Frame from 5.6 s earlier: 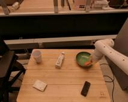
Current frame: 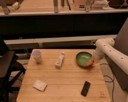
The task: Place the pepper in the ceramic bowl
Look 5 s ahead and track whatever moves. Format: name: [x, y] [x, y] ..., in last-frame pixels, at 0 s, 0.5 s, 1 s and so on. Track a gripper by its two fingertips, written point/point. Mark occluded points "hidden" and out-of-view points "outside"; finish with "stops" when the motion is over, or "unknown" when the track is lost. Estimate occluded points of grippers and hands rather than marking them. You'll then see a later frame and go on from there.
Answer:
orange-red pepper: [90, 64] [90, 64] [90, 64] [90, 64] [90, 64] [90, 64] [90, 64] [90, 64] [90, 63] [88, 62] [85, 59]
robot's right gripper: [94, 63]/[94, 63] [94, 63]/[94, 63] [94, 63]/[94, 63] [94, 63]/[94, 63] [94, 63]/[94, 63] [94, 63]/[94, 63] [94, 63]/[94, 63] [94, 63]/[94, 63] [95, 65]/[92, 61] [96, 66]/[89, 56] [95, 65]/[88, 56]

